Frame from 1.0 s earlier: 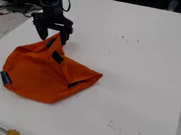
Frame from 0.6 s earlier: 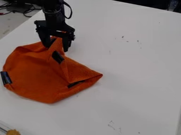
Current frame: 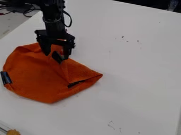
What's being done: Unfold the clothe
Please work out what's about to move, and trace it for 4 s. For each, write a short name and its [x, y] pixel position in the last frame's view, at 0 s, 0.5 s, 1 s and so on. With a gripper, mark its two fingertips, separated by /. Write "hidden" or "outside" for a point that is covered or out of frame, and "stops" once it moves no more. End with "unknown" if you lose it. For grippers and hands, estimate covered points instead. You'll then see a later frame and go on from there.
orange cloth: [47, 72] [47, 72] [47, 72] [48, 70] [53, 67] [58, 66] [61, 66] [63, 65] [65, 64]
black robot gripper: [47, 56]/[66, 59] [50, 60]/[62, 62] [54, 63]/[57, 63] [70, 49]/[72, 50] [94, 47]/[96, 48] [103, 49]/[106, 50] [101, 46]/[108, 48] [99, 43]/[110, 46] [98, 39]/[112, 44]

